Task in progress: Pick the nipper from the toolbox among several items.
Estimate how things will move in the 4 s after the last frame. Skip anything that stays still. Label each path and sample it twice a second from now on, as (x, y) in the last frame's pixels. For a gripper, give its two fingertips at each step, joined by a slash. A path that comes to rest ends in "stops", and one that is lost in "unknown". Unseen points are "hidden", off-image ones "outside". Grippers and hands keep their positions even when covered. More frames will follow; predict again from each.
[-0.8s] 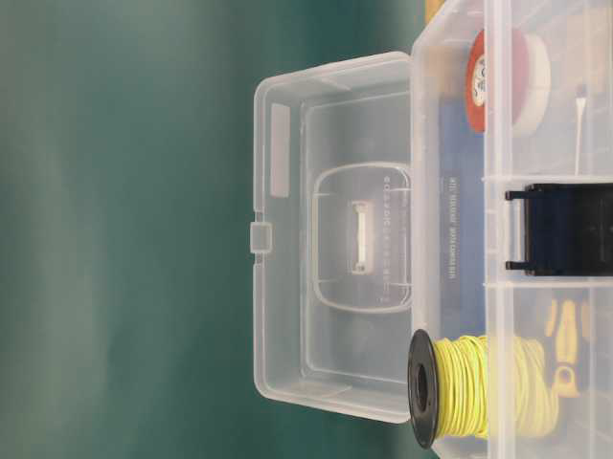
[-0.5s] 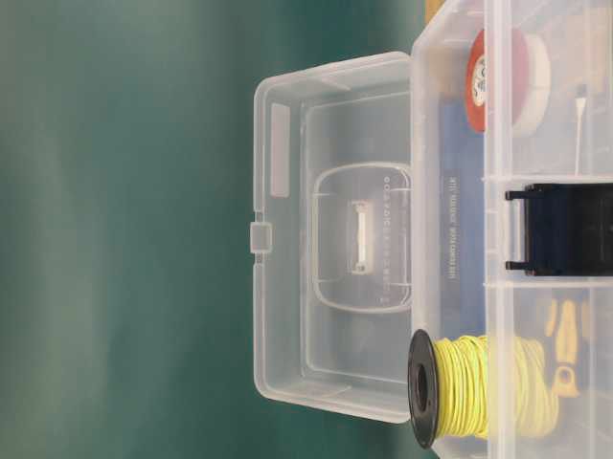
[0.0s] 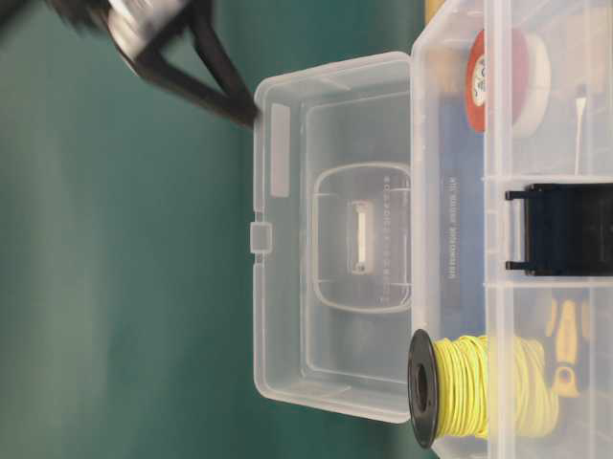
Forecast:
black robot gripper: (252, 126)/(258, 115) (395, 181)/(401, 172) (535, 235)/(541, 227) (429, 221)/(436, 211) (323, 206)/(331, 196) outside outside outside (254, 56)/(279, 13)

